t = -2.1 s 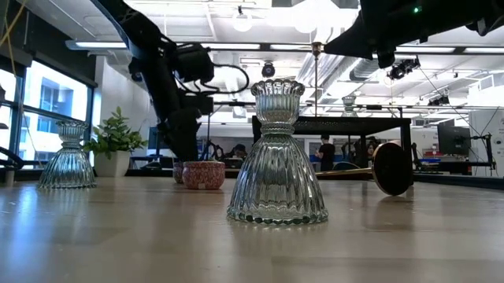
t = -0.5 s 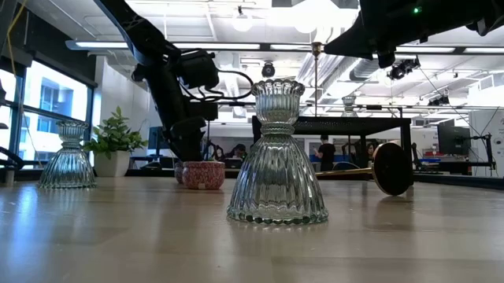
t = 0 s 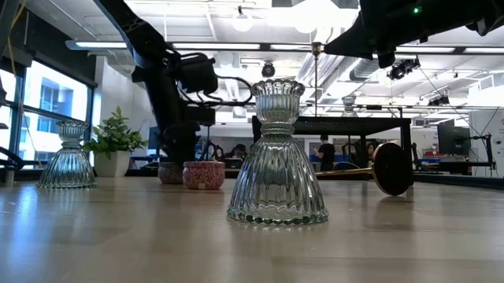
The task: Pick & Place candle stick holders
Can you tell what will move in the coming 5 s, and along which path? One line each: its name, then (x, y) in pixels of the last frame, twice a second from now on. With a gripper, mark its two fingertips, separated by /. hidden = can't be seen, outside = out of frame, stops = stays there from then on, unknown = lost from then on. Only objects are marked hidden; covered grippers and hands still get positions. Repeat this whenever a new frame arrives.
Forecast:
pink patterned ceramic candle holder: (172, 173) (172, 173) (197, 124) (213, 95) hidden hidden hidden hidden hidden hidden hidden
robot's left gripper: (185, 175)/(190, 178) (173, 177)/(176, 182) (173, 167)/(174, 171) (230, 89)/(241, 83) (266, 106)/(279, 101) (271, 115)/(285, 110) (272, 115)/(286, 109) (275, 123)/(289, 118) (278, 124)/(291, 119) (277, 125)/(291, 119) (275, 116)/(291, 111)

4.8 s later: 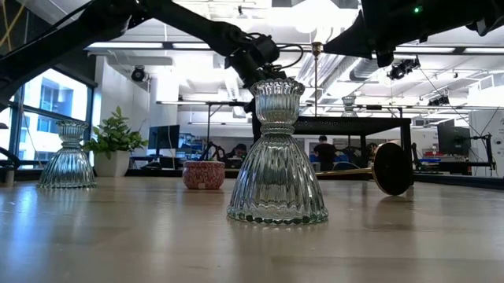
pink patterned ceramic candle holder: (203, 175) (203, 175) (203, 175) (203, 175) (203, 175) (203, 175) (203, 175) (203, 175) (206, 175) (211, 142) (246, 77)
robot's left gripper: (276, 125)/(292, 119) (267, 97)/(280, 93) (270, 80)/(271, 80) (232, 87)/(232, 87) (210, 70)/(210, 70) (193, 92)/(192, 92) (181, 122)/(179, 114) (198, 161)/(202, 161) (206, 173)/(209, 176) (212, 148)/(215, 146) (245, 72)/(254, 61)
robot's right gripper: (323, 50)/(323, 50) (323, 50)/(323, 50) (326, 50)/(326, 50) (327, 49)/(327, 49) (326, 48)/(326, 48) (327, 72)/(327, 72) (325, 77)/(326, 77) stops

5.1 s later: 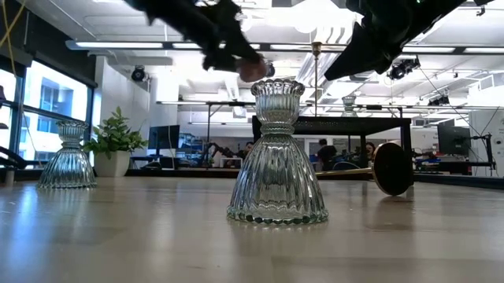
robot's left gripper: (249, 73)/(258, 62) (275, 103)/(287, 97) (272, 112)/(285, 107) (276, 109)/(288, 103) (277, 114)/(289, 109) (279, 114)/(292, 108) (276, 114)/(292, 109) (273, 109)/(289, 104) (250, 109)/(252, 108) (237, 96)/(237, 95) (206, 89)/(206, 89)
robot's right gripper: (326, 78)/(326, 78) (326, 79)/(326, 79) (326, 78)/(326, 78) (326, 78)/(326, 78) (326, 78)/(326, 78) (326, 78)/(326, 78) (326, 78)/(326, 78) (326, 78)/(326, 78) (327, 79)/(327, 79) (328, 99)/(328, 99) (328, 149)/(334, 151)

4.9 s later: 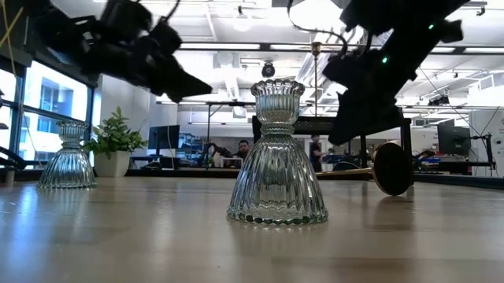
tall gold candlestick holder: (358, 170) (358, 170) (358, 156) (346, 126) (333, 110) (320, 115) (307, 121) (295, 115) (286, 90) (278, 66) (266, 53)
robot's left gripper: (211, 90)/(211, 90) (198, 91)/(198, 91) (198, 92)/(198, 92) (198, 93)/(198, 93) (199, 88)/(199, 88) (198, 87)/(198, 87) (198, 88)/(198, 88) (197, 93)/(197, 92) (207, 49)/(206, 49) (254, 26)/(250, 8) (256, 9)/(255, 5)
robot's right gripper: (329, 144)/(334, 146) (328, 176)/(336, 177) (329, 159)/(330, 159) (313, 101)/(313, 101) (304, 113)/(304, 113) (289, 126)/(289, 126) (289, 133)/(289, 134) (290, 89)/(290, 89) (264, 52)/(264, 52) (254, 29)/(254, 29) (253, 33)/(253, 34)

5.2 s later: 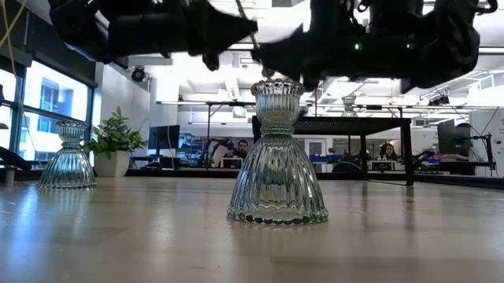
tall gold candlestick holder: (260, 55) (251, 85) (254, 88) (260, 79) (297, 36) (327, 41) (322, 57) (319, 70) (321, 71) stops
robot's left gripper: (257, 24)/(256, 22) (254, 66)/(254, 66) (260, 72)/(260, 72) (254, 82)/(255, 76) (232, 67)/(229, 55) stops
robot's right gripper: (251, 56)/(253, 60) (270, 33)/(277, 47) (236, 39)/(243, 49) (238, 38)/(240, 41) outside (320, 6)/(322, 7) (312, 45)/(313, 46) (311, 49)/(313, 50) (313, 52)/(316, 53) (309, 54)/(312, 56) (309, 55)/(312, 57)

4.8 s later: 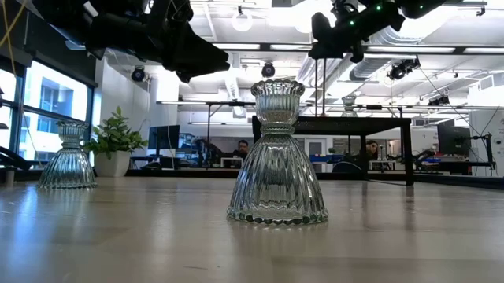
robot's left gripper: (229, 66)/(227, 58) (229, 66)/(227, 57) (229, 66)/(227, 57) (229, 66)/(227, 57) (229, 66)/(227, 57) (229, 66)/(227, 57) (229, 66)/(227, 57) (229, 66)/(227, 57) (230, 63)/(228, 54) (217, 66)/(216, 65) (210, 79)/(210, 79)
robot's right gripper: (309, 55)/(312, 56) (308, 54)/(311, 56) (307, 53)/(309, 54) (308, 52)/(309, 53) (310, 54)/(311, 55) (307, 57)/(308, 58) (306, 58)/(309, 59) (305, 49)/(315, 55) (318, 22)/(328, 29) (334, 2)/(334, 2) (331, 8)/(331, 8)

